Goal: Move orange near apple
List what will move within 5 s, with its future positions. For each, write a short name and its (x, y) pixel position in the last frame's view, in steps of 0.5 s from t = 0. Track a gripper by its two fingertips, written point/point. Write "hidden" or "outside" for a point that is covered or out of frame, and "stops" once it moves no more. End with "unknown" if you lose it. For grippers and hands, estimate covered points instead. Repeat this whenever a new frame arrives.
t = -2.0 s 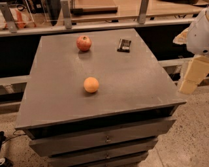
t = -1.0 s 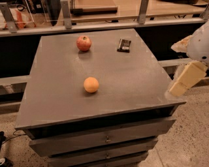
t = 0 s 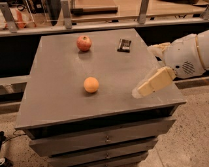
robot gripper: (135, 94)/(148, 49) (126, 97)/(144, 51) (112, 102)/(134, 56) (101, 109)/(120, 65) (101, 109)/(121, 65) (101, 108)/(120, 66) (100, 107)/(117, 67) (98, 104)/(114, 66) (95, 102)/(110, 64) (92, 101)/(107, 64) (90, 101)/(104, 64)

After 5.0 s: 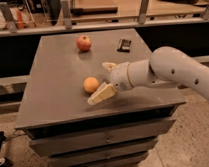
orange: (91, 85) (91, 85) (93, 83) (94, 80) (101, 73) (108, 67) (113, 60) (112, 56) (111, 51) (110, 47) (107, 44)
robot gripper: (90, 101)/(104, 64) (88, 100)/(100, 68) (88, 95)/(97, 71) (88, 89)/(94, 73) (94, 79)/(100, 67) (101, 72)/(108, 61) (107, 65)/(114, 55) (106, 60)/(113, 51) (105, 56)/(112, 47) (104, 51)/(111, 42) (102, 49)/(108, 40)

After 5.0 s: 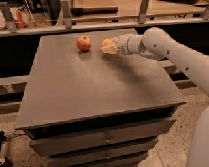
orange: (107, 44) (104, 44) (101, 44) (98, 44) (96, 45) (95, 46) (95, 46) (96, 46) stops
robot gripper: (102, 49)/(108, 40) (99, 49)/(105, 40) (96, 48)/(102, 40) (93, 48)/(99, 40) (91, 49)/(97, 41) (90, 49)/(97, 42) (89, 49)/(96, 42) (89, 54)/(103, 40) (88, 59)/(110, 38) (95, 59)/(118, 38) (104, 60)/(128, 37)

